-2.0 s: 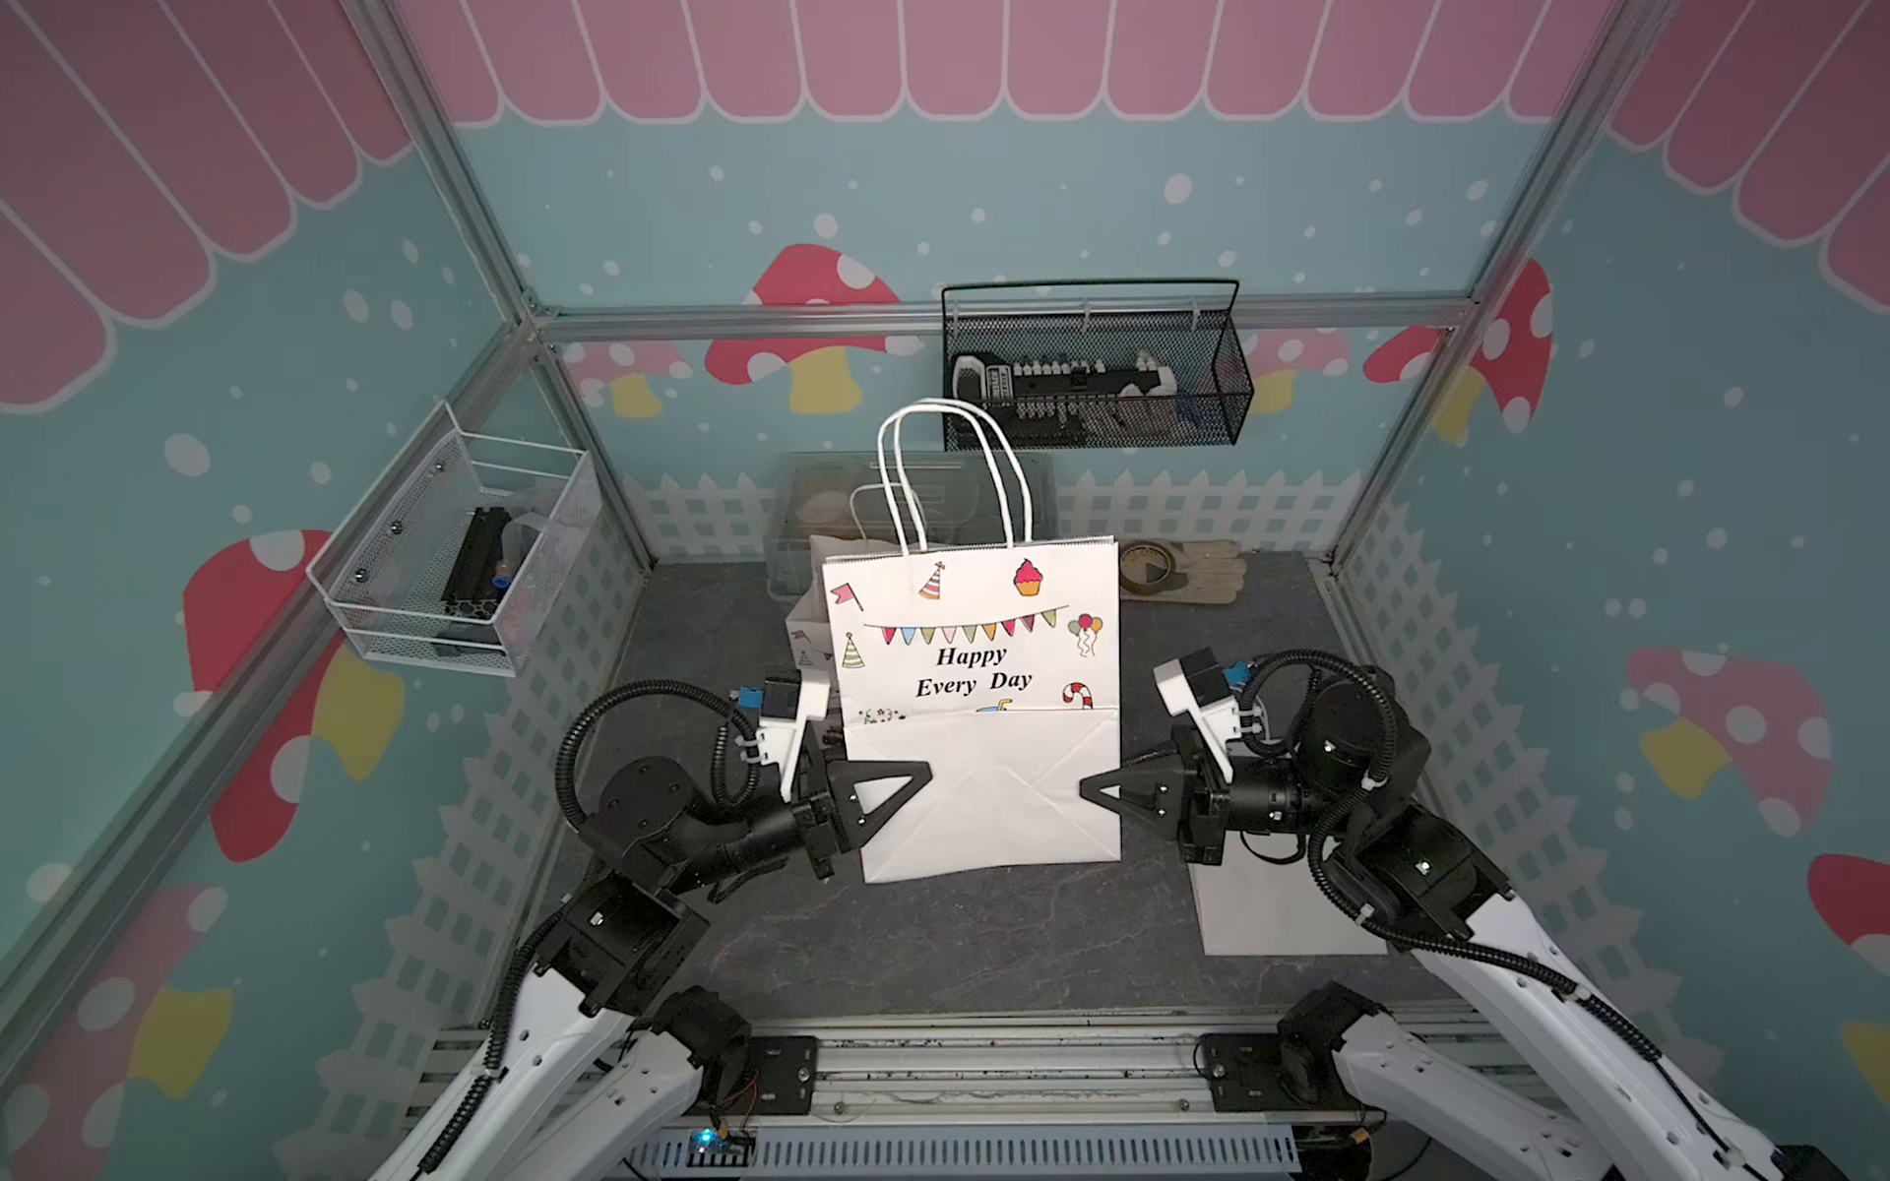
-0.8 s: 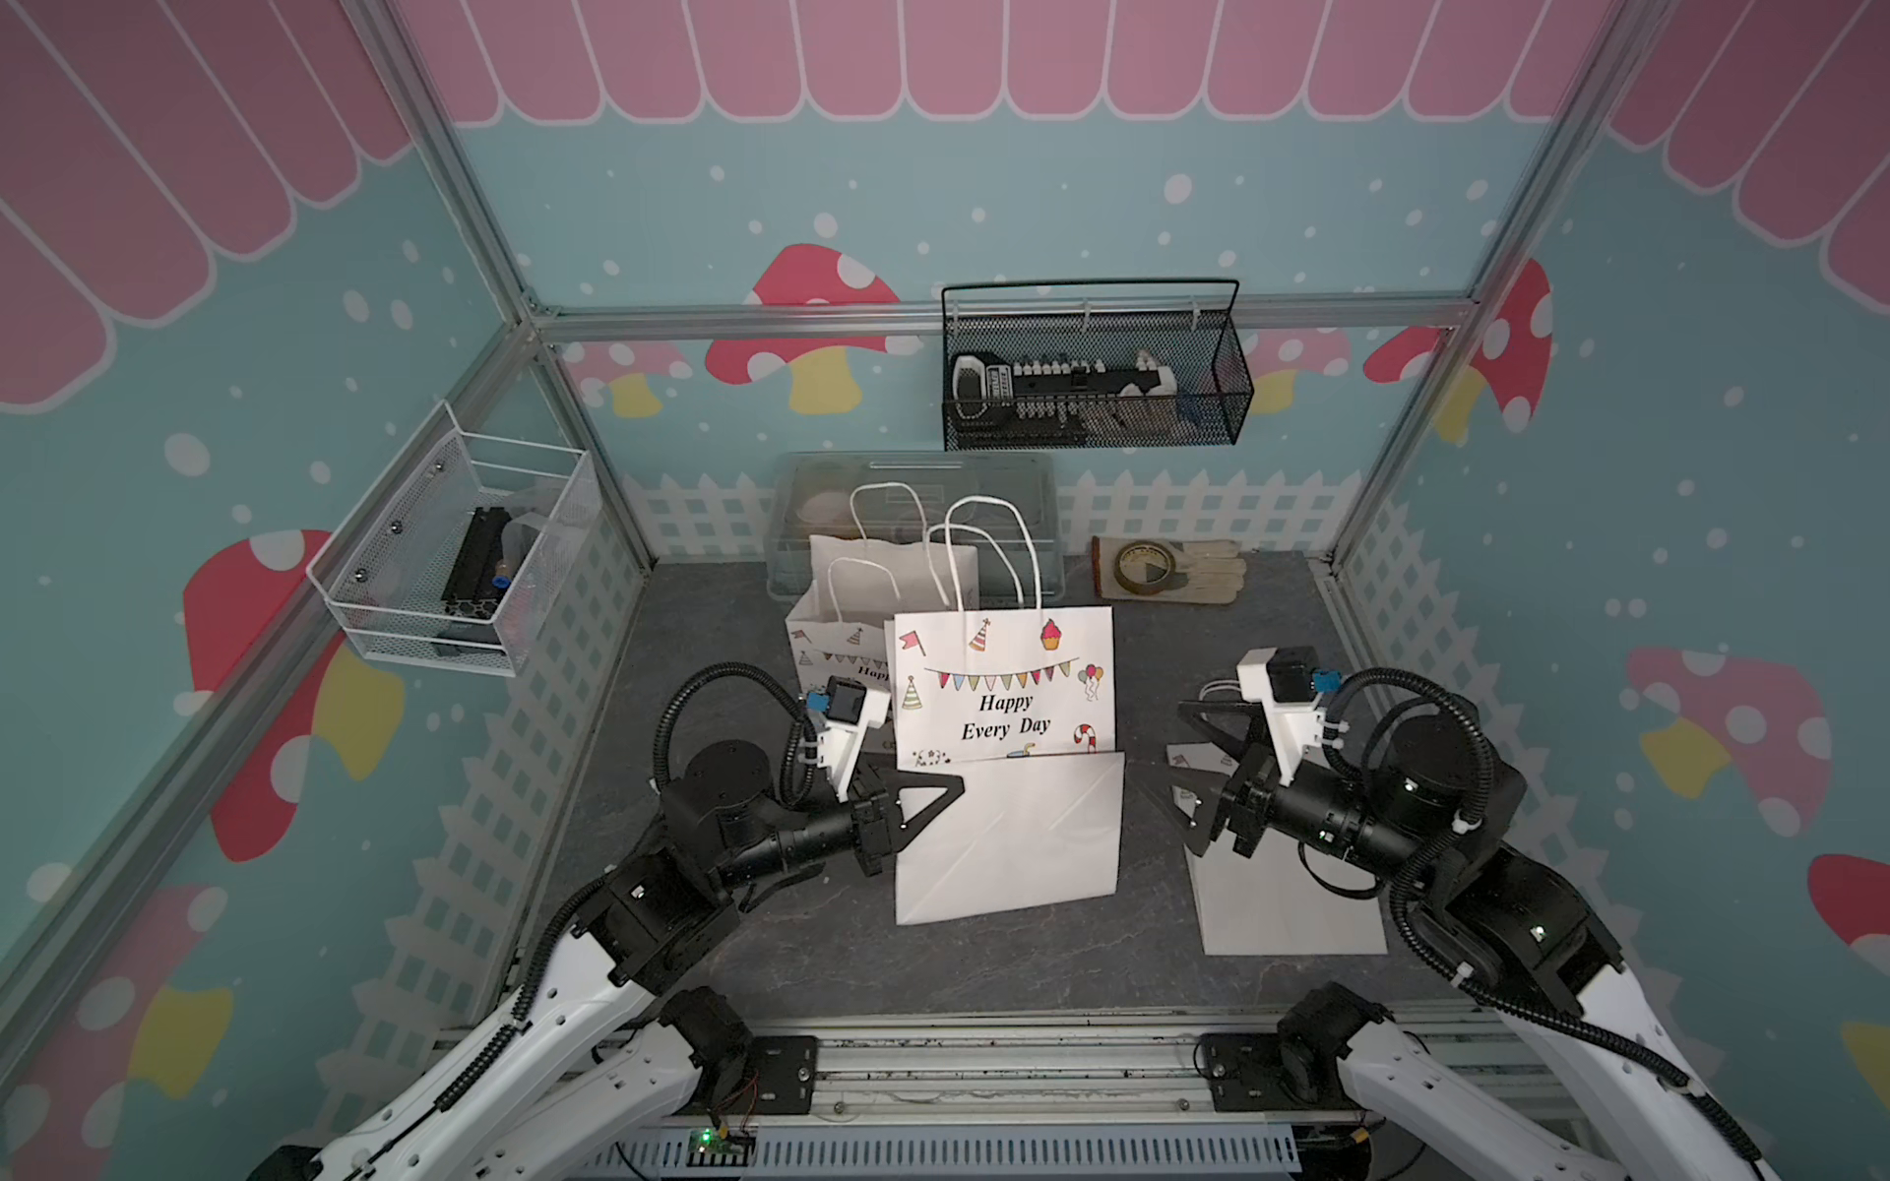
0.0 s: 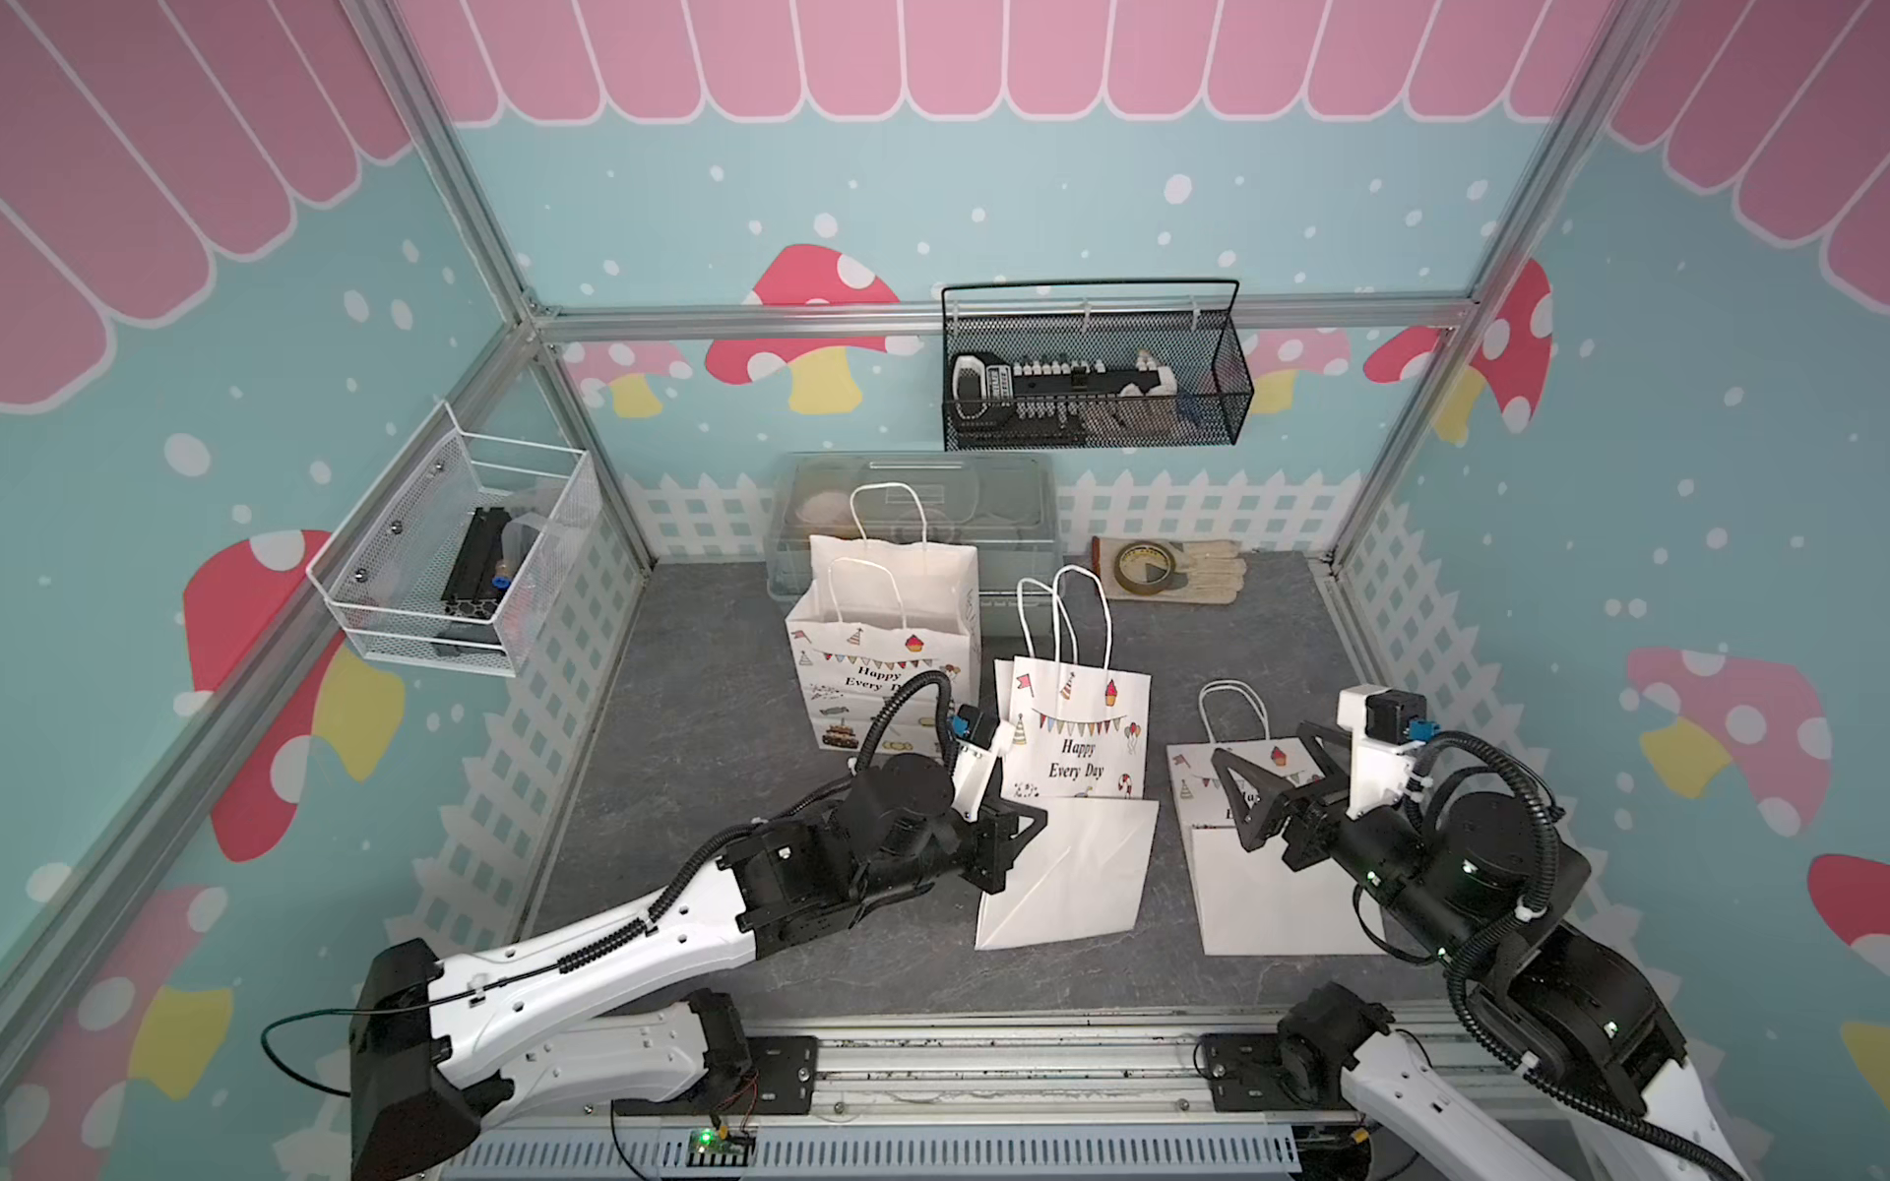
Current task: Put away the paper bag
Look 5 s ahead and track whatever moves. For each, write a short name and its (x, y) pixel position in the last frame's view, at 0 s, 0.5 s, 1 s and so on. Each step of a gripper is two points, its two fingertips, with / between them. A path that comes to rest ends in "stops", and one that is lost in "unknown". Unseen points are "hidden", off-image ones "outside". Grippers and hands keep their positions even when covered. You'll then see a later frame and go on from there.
folded white printed paper bag: (1066, 794) (1079, 807) (1081, 827) (1101, 845) stops
robot's left gripper: (1042, 817)/(1044, 817) (1053, 830)/(1055, 830) (1060, 843)/(1062, 843) (1070, 864)/(1071, 864) (1062, 858)/(1064, 858) (1072, 854)/(1075, 854) (1071, 847)/(1075, 847) (1059, 844)/(1077, 845) (1021, 839)/(1074, 840) (1012, 839)/(1073, 842) (946, 754)/(1012, 765)
robot's right gripper: (1216, 752)/(1296, 728) (1226, 750)/(1306, 730) (1217, 754)/(1293, 734) (1217, 756)/(1290, 736) (1218, 760)/(1289, 738) (1213, 763)/(1282, 740) (1202, 766)/(1270, 740) (1198, 769)/(1266, 743) (1198, 770)/(1265, 744) (1202, 771)/(1269, 745) (1158, 757)/(1230, 725)

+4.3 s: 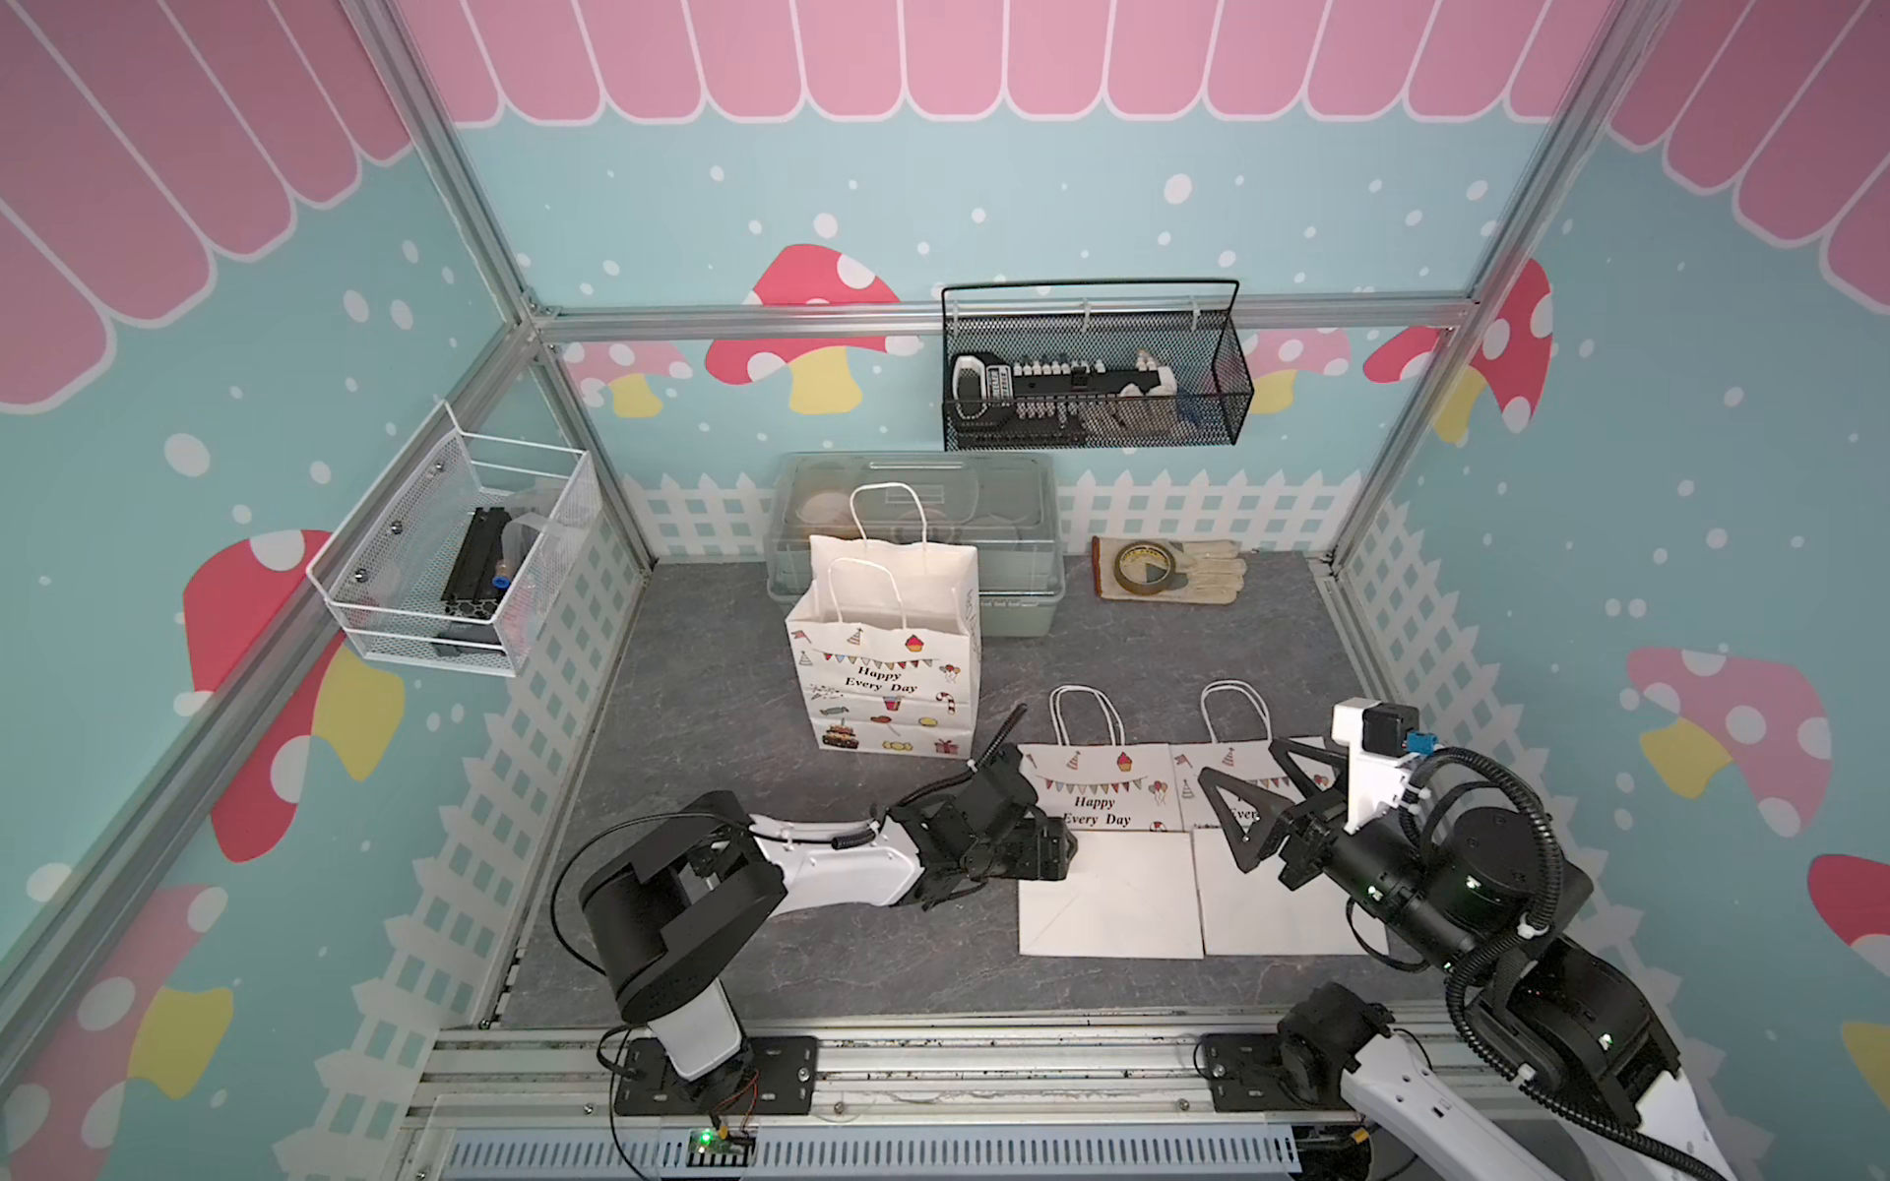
white paper bag with sweets print: (889, 641) (889, 641) (889, 641) (889, 641) (889, 641) (889, 641) (892, 638) (895, 641) (914, 641) (956, 671) (982, 707)
robot's left gripper: (1013, 843)/(1074, 845) (1001, 809)/(1064, 817) (823, 708)/(898, 716) (699, 694)/(771, 676) (758, 658)/(818, 647) (799, 652)/(852, 647) (814, 662)/(865, 658) (766, 676)/(825, 674) (784, 672)/(842, 684) (860, 694)/(896, 731) (894, 719)/(919, 755)
robot's right gripper: (1202, 771)/(1269, 745) (1185, 766)/(1254, 739) (1089, 725)/(1154, 682) (989, 666)/(1041, 618) (947, 655)/(994, 607) (927, 652)/(969, 611) (941, 636)/(954, 624) (948, 642)/(951, 640) (998, 644)/(1000, 641) (1028, 684)/(1029, 679) (1050, 700)/(1050, 696)

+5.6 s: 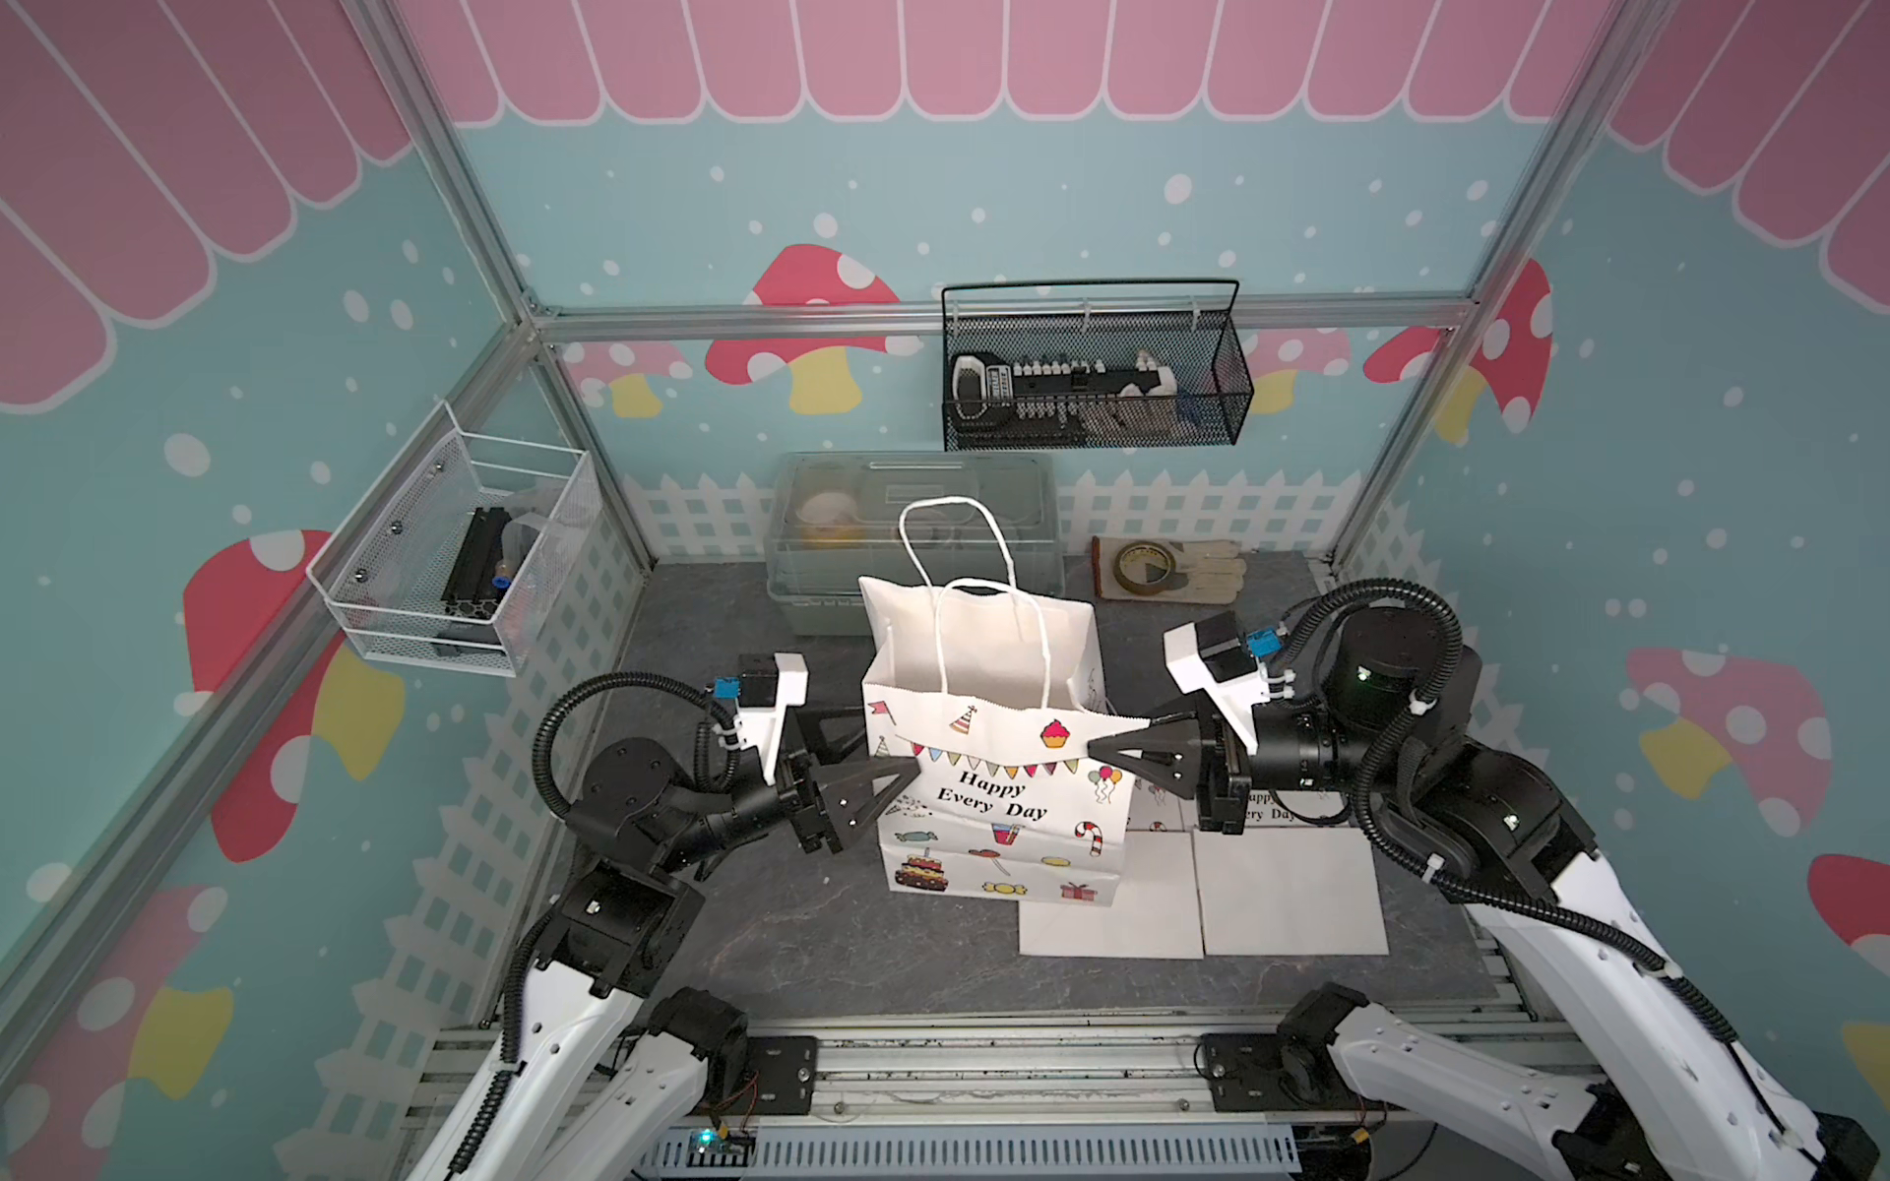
white paper bag with sweets print: (992, 735) (995, 750) (1001, 753) (1010, 779) (1009, 719) (1006, 695) (1000, 684) (998, 691) (998, 742) stops
robot's left gripper: (891, 714)/(916, 765) (909, 736)/(915, 774) (911, 756)/(911, 758) (921, 725)/(921, 727) (921, 658)/(921, 659) (908, 630)/(907, 632) (907, 621)/(907, 623) (912, 634)/(911, 636) (909, 632)/(909, 633) (912, 639)/(912, 640) (934, 679)/(933, 694)
robot's right gripper: (1091, 750)/(1091, 745) (1090, 753)/(1090, 748) (1088, 743)/(1088, 737) (1123, 751)/(1167, 673) (1147, 758)/(1217, 706) (1099, 812)/(1140, 743) (1054, 796)/(1083, 730) (1059, 761)/(1084, 696) (1095, 751)/(1110, 686) (1089, 710)/(1091, 704) (1095, 696)/(1096, 692)

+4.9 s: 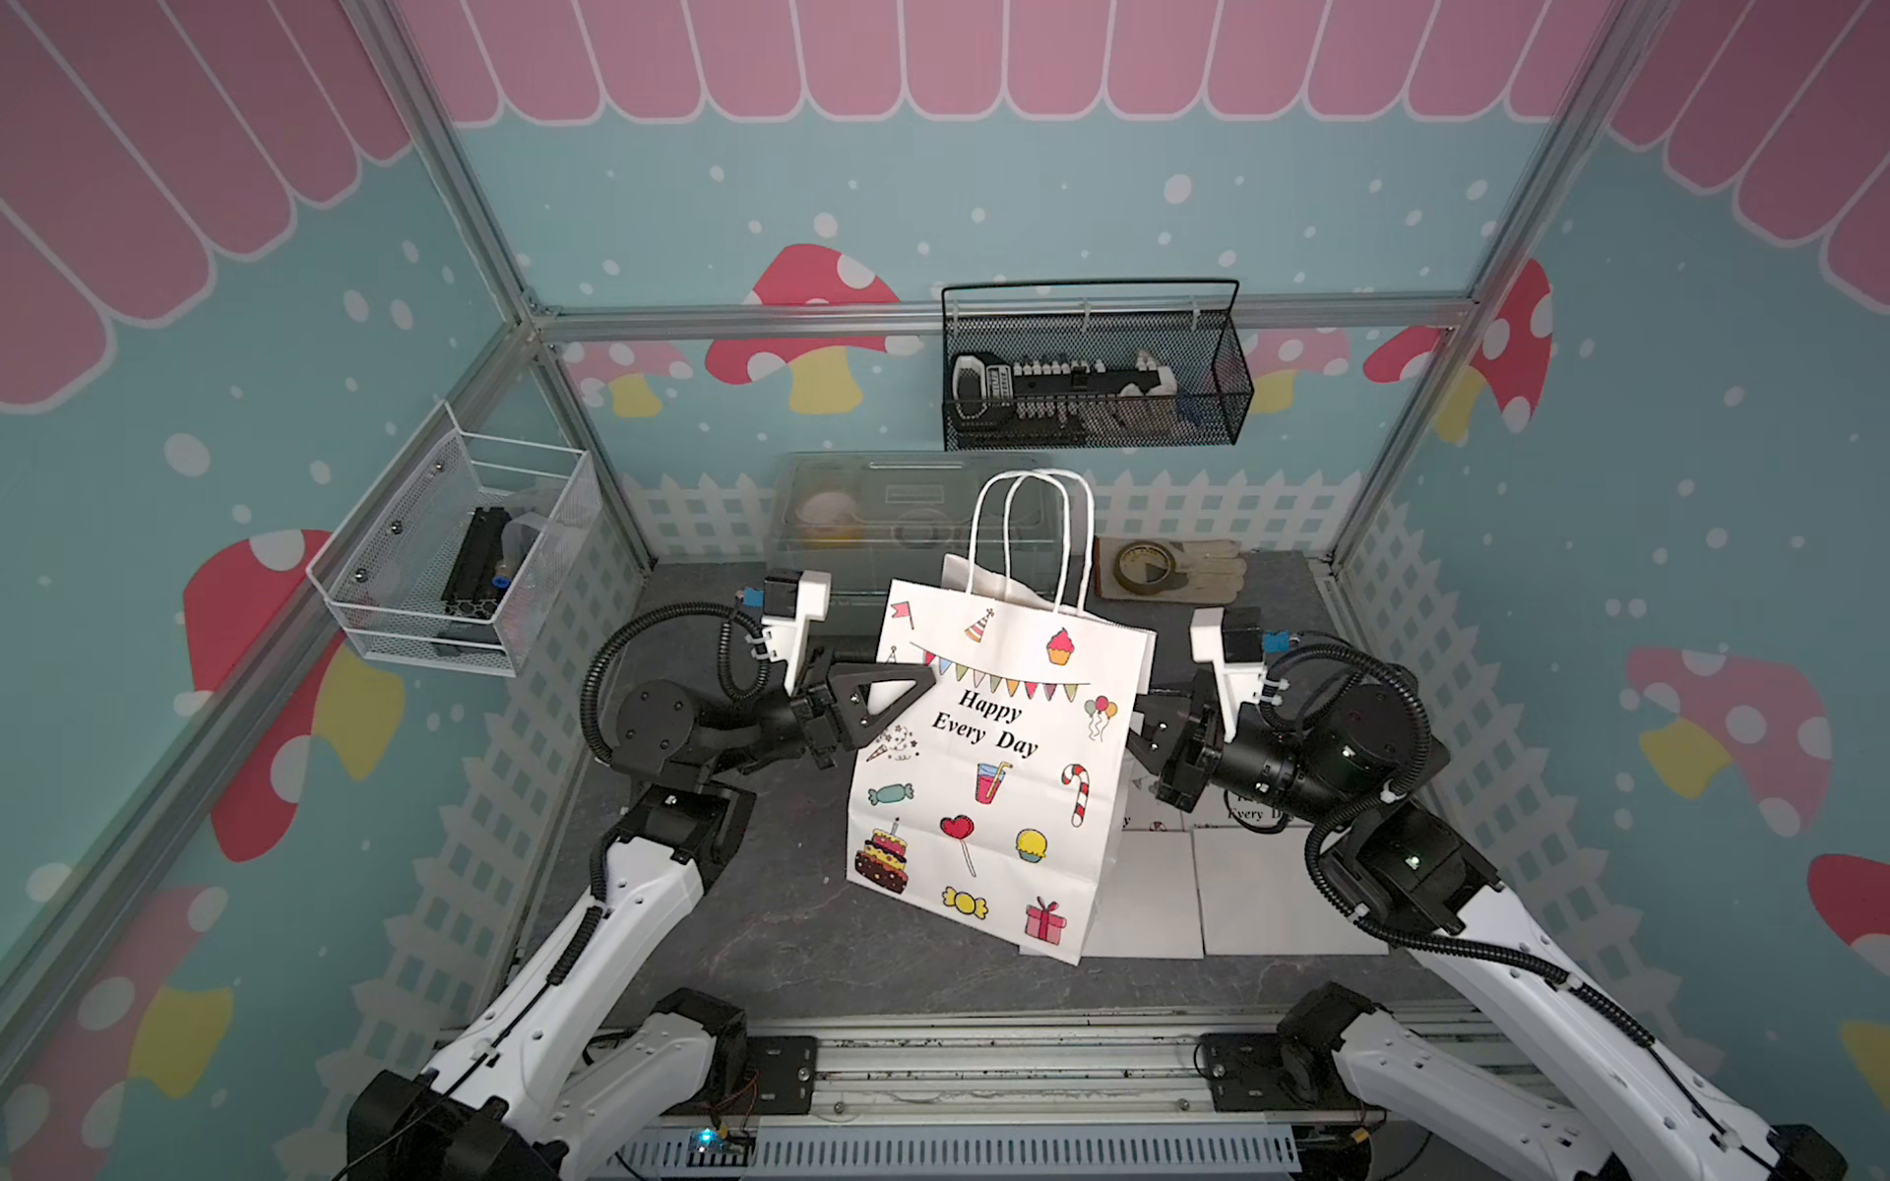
white paper bag with sweets print: (998, 753) (1025, 741) (1036, 768) (1040, 761) (1033, 740) (1031, 733) (1023, 737) (1033, 743) (1045, 739) (1060, 727) (1074, 701)
robot's left gripper: (932, 668)/(932, 678) (940, 708)/(935, 751) (952, 746)/(951, 755) (953, 737)/(953, 739) (950, 723)/(950, 724) (946, 716)/(947, 717) (954, 718)/(957, 721) (936, 700)/(957, 727) (878, 625)/(897, 666) (899, 706)/(908, 761) (919, 735)/(925, 796)
robot's right gripper: (1088, 698)/(1090, 694) (1130, 700)/(1131, 695) (1125, 714)/(1126, 709) (1141, 783)/(1143, 701) (1097, 741)/(1114, 672) (1071, 699)/(1095, 661) (1054, 693)/(1067, 677) (1072, 682)/(1074, 679) (1090, 654)/(1091, 651) (1101, 639)/(1098, 637) (1124, 605)/(1122, 602)

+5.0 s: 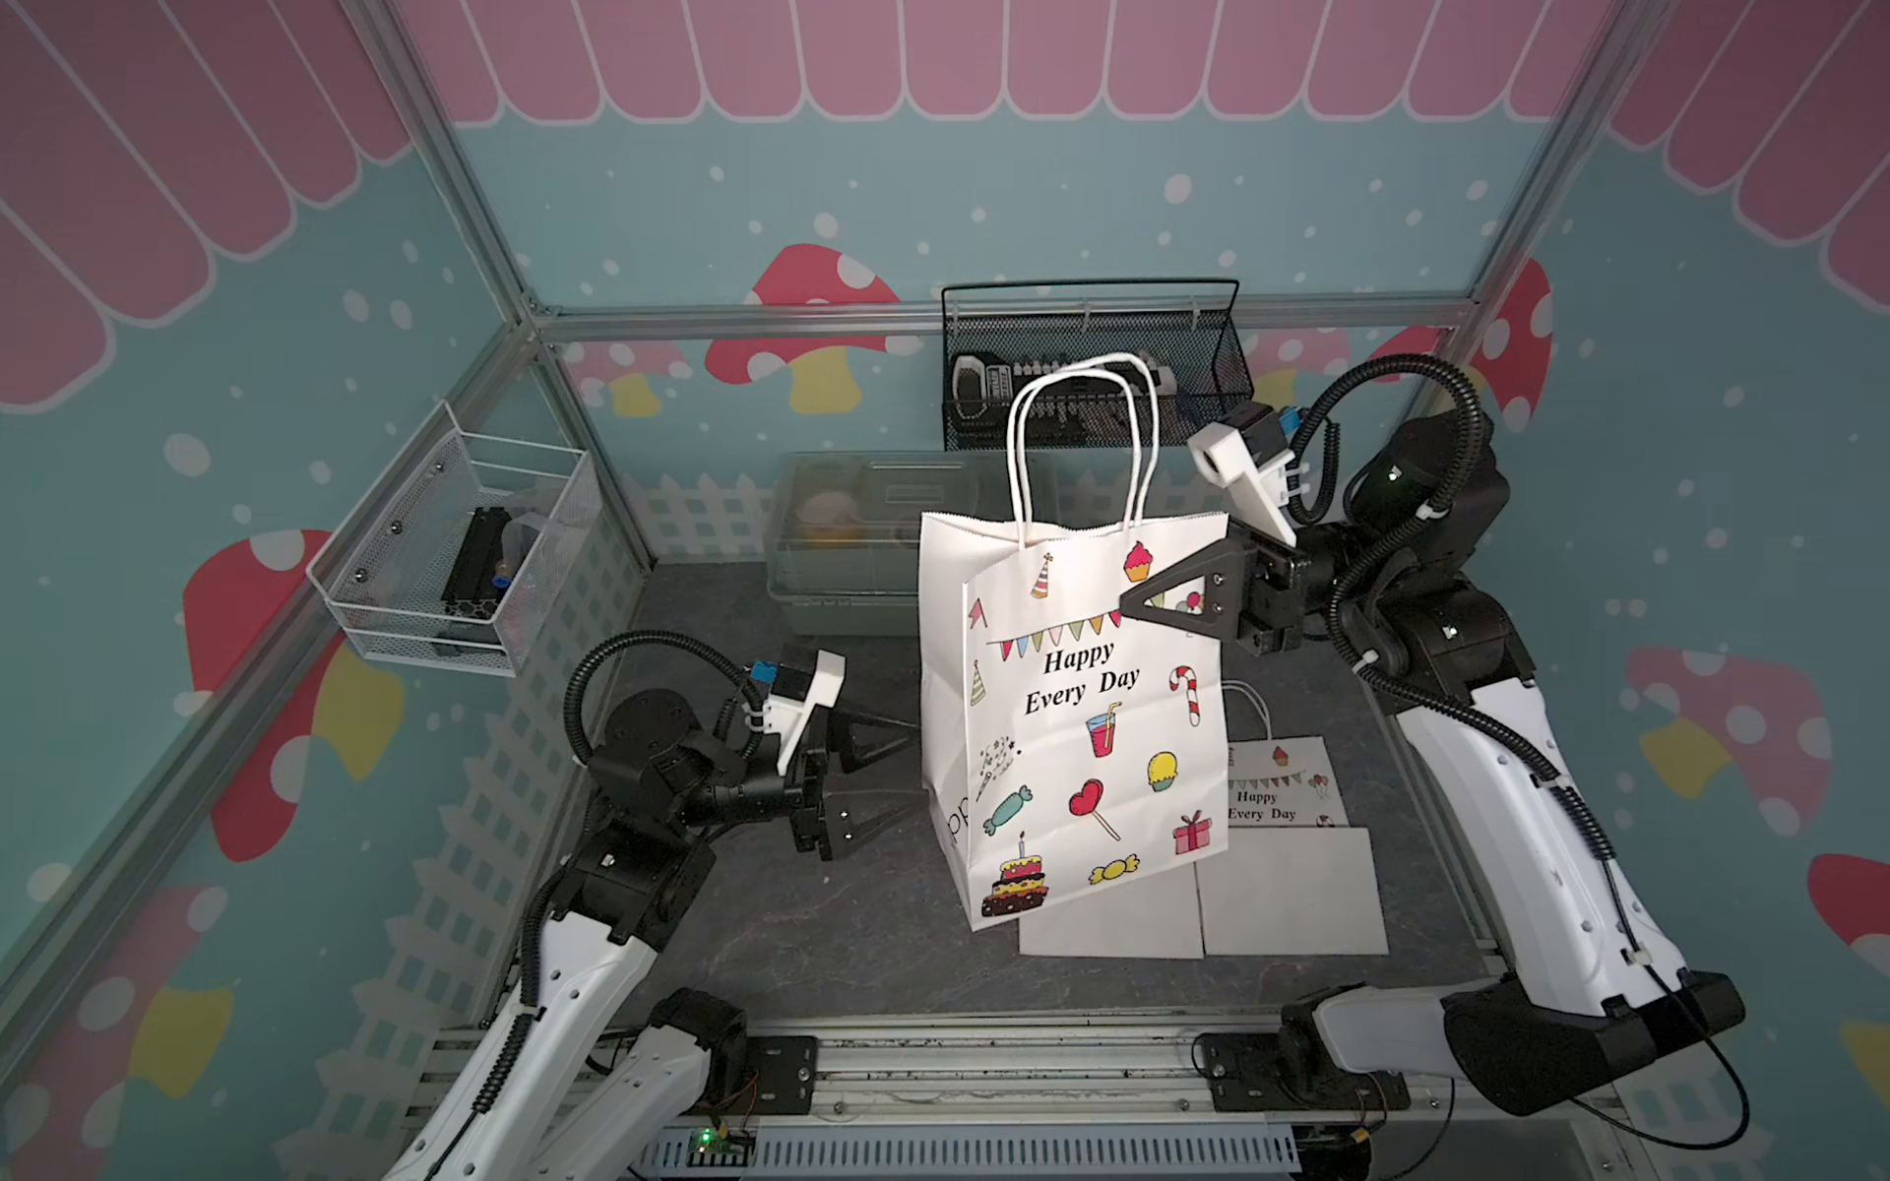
white paper bag with sweets print: (1075, 700) (1069, 706) (1063, 700) (1063, 689) (1035, 734) (1033, 764) (1039, 788) (1030, 778) (1021, 765) stops
robot's left gripper: (922, 735)/(928, 795) (959, 732)/(969, 788) (919, 705)/(930, 777) (922, 683)/(929, 751) (915, 680)/(933, 740) (898, 676)/(920, 738) (917, 682)/(934, 744) (935, 719)/(938, 732) (935, 711)/(936, 713) (938, 700)/(940, 704) (931, 680)/(955, 727)
robot's right gripper: (1125, 605)/(1123, 602) (1121, 609)/(1118, 606) (1107, 594)/(1105, 592) (1105, 606)/(1105, 604) (1075, 663)/(1074, 660) (1066, 682)/(1066, 679) (1075, 708)/(1075, 706) (1064, 700)/(1064, 695) (1089, 712)/(1091, 676) (1088, 688)/(1089, 685) (1092, 692)/(1093, 689)

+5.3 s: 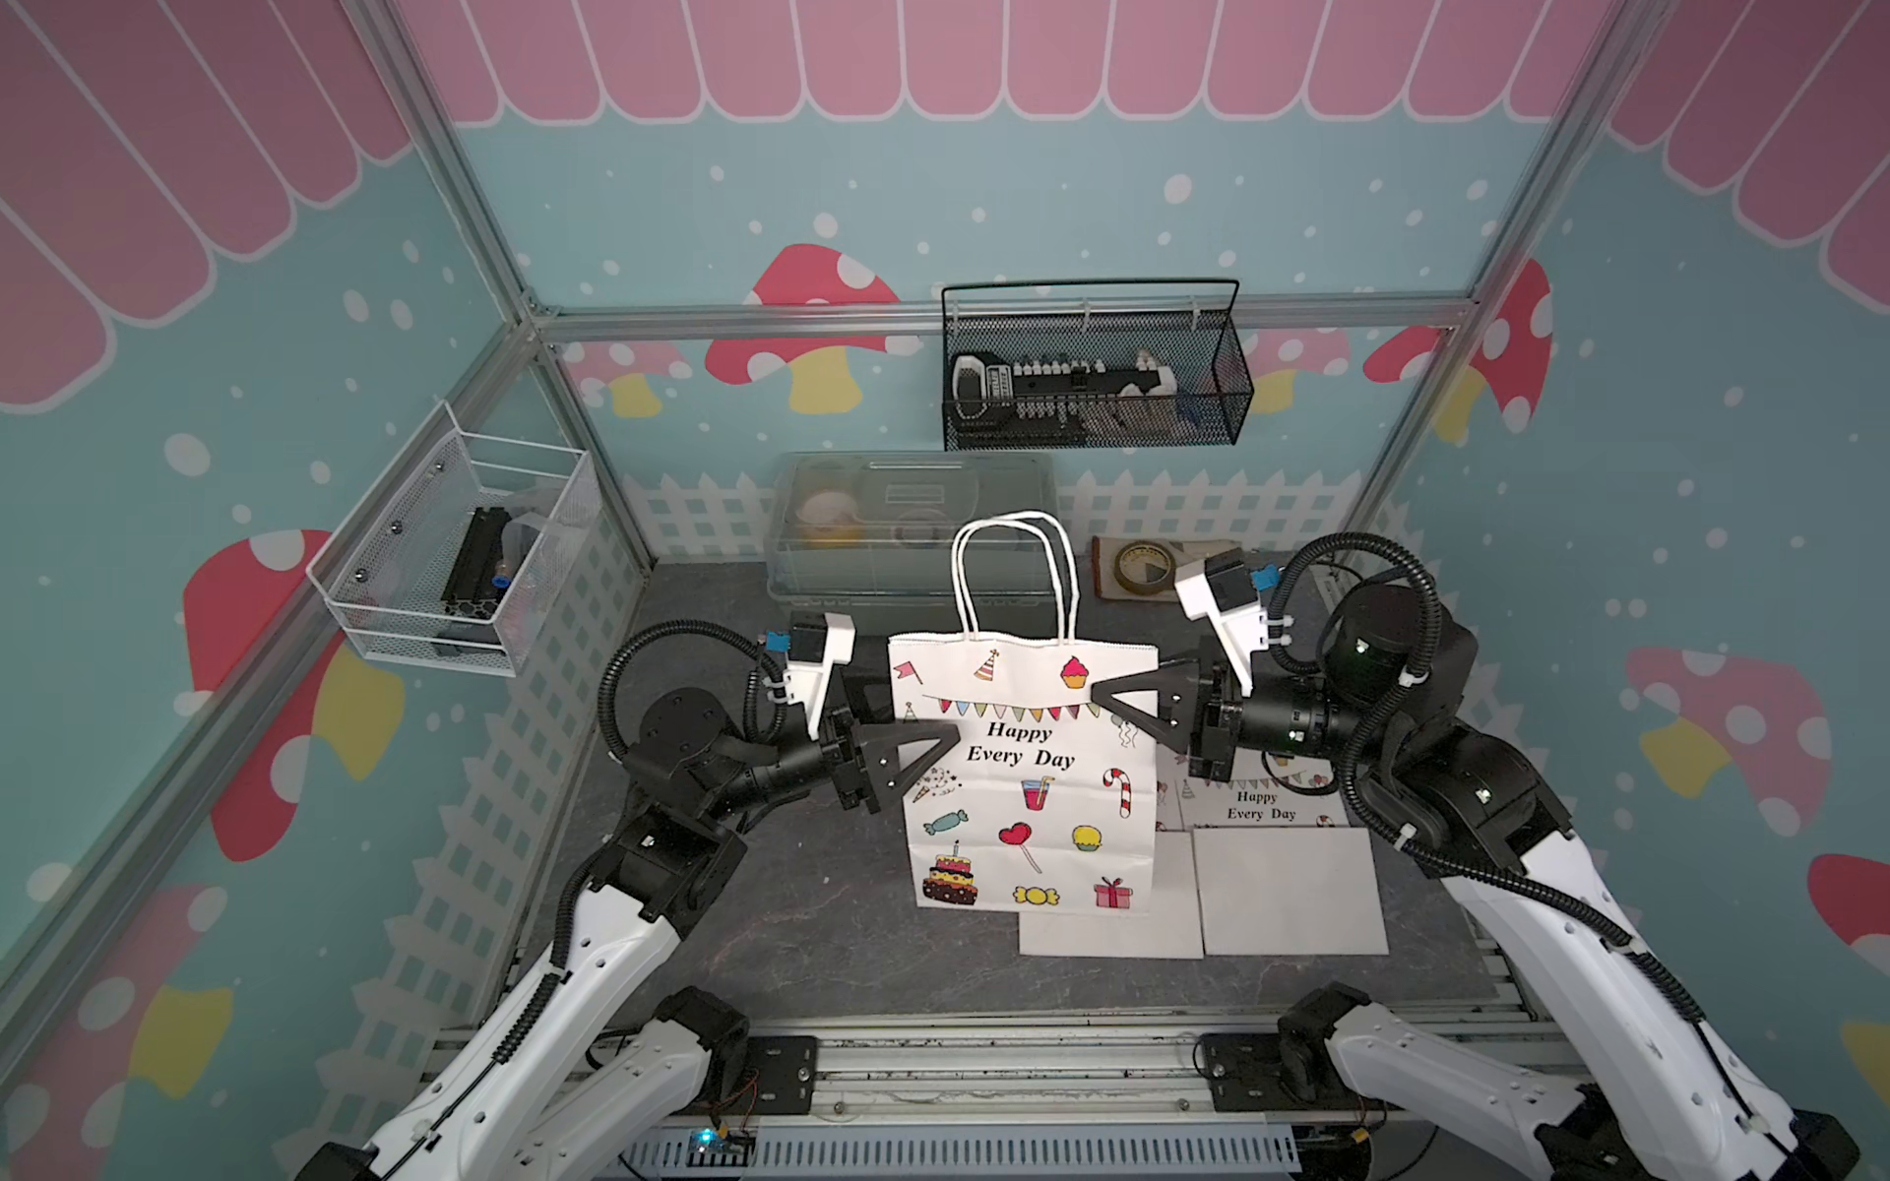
white paper bag with sweets print: (1025, 762) (1027, 773) (1028, 774) (1028, 768) (1029, 765) (1038, 765) (1037, 765) (1030, 760) (1037, 748) (1045, 736) (1051, 726)
robot's left gripper: (933, 685)/(955, 732) (952, 715)/(961, 757) (953, 737)/(953, 739) (953, 730)/(954, 732) (950, 729)/(951, 731) (949, 729)/(952, 763) (947, 749)/(944, 800) (943, 768)/(942, 795) (950, 760)/(951, 765) (960, 738)/(960, 740) (954, 718)/(954, 719)
robot's right gripper: (1094, 691)/(1095, 688) (1099, 695)/(1100, 692) (1102, 693)/(1102, 689) (1100, 736)/(1102, 698) (1112, 724)/(1113, 708) (1123, 716)/(1124, 713) (1138, 705)/(1138, 701) (1117, 681)/(1117, 678) (1130, 671)/(1130, 668) (1132, 694)/(1133, 660) (1120, 736)/(1119, 709)

